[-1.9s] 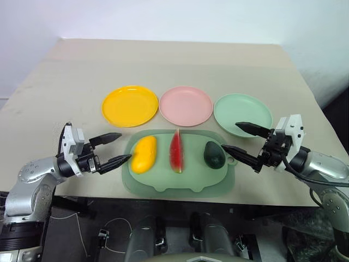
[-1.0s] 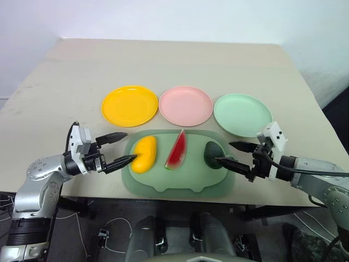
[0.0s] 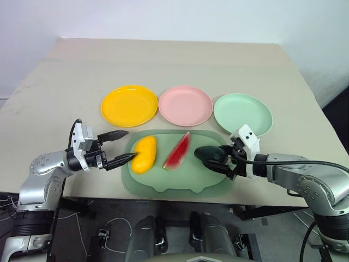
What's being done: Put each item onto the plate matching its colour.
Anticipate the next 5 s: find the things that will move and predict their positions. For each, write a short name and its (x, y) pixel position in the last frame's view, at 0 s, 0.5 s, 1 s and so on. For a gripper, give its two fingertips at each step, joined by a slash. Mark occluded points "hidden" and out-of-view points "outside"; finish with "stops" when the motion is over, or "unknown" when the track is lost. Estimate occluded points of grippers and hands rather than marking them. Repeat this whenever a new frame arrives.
dark green avocado: (211, 154) (210, 154) (221, 128) (236, 111) (243, 110) stops
left gripper: (129, 132)/(137, 154) (127, 134)/(136, 155) (125, 134)/(135, 155) (124, 134)/(135, 155) (123, 133)/(134, 155) (124, 131)/(135, 153) (127, 131)/(138, 153) (126, 134)/(137, 155) (123, 136)/(134, 157) (121, 137)/(133, 158) (123, 135)/(135, 156)
right gripper: (214, 148)/(202, 162) (211, 147)/(202, 160) (221, 121)/(212, 133) (236, 104)/(226, 115) (245, 101)/(234, 111) (221, 111)/(207, 128) (193, 118)/(188, 144) (180, 126)/(182, 152) (174, 136)/(181, 159) (174, 147)/(182, 162) (176, 149)/(182, 161)

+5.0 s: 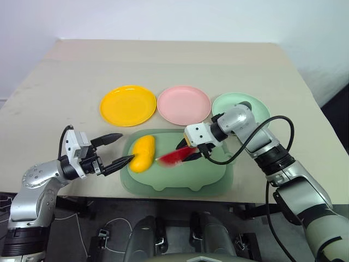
dark green avocado: (244, 110) (244, 110) (244, 110) (243, 110) (242, 110) (242, 110) (242, 110) (241, 110) (239, 109) hidden (234, 108)
red watermelon slice: (177, 156) (175, 152) (176, 152) (172, 150) (170, 150) (170, 152) (171, 153) (172, 140) (174, 107) (177, 105) (180, 107)
yellow mango: (143, 153) (143, 153) (143, 153) (142, 153) (141, 154) (142, 154) (142, 153) (142, 154) (139, 154) (136, 155) (135, 156)
right gripper: (176, 149)/(182, 161) (177, 144)/(179, 150) (177, 144)/(182, 160) (173, 143)/(177, 156) (170, 143)/(175, 154) (171, 144)/(178, 158) (172, 145)/(181, 162) (174, 133)/(179, 149) (178, 103)/(177, 119) (180, 102)/(180, 116) (183, 90)/(180, 111)

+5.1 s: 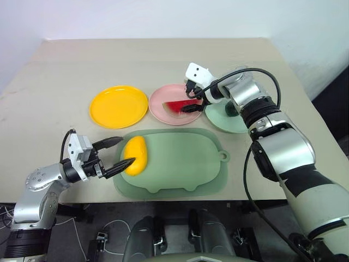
dark green avocado: (234, 108) hidden (239, 109) (242, 110) (243, 111) stops
red watermelon slice: (181, 107) (184, 107) (188, 108) (188, 106) (189, 106) (189, 107) stops
yellow mango: (135, 156) (136, 155) (140, 153) (141, 153) (143, 153) (138, 139) (132, 121) (126, 104) (127, 104) (129, 105) (132, 106)
left gripper: (123, 138)/(136, 158) (121, 133)/(133, 154) (119, 132)/(132, 151) (125, 129)/(141, 145) (135, 136)/(152, 146) (133, 130)/(147, 138) (127, 114)/(141, 121) (121, 99)/(135, 103) (116, 96)/(132, 103) (113, 94)/(130, 105) (110, 105)/(125, 120)
right gripper: (183, 87)/(180, 110) (196, 90)/(185, 111) (195, 130)/(184, 152) (193, 117)/(181, 139) (191, 120)/(179, 142) (194, 120)/(181, 142) (195, 122)/(183, 143) (197, 123)/(185, 144) (199, 122)/(186, 143) (200, 122)/(187, 142) (206, 119)/(191, 138)

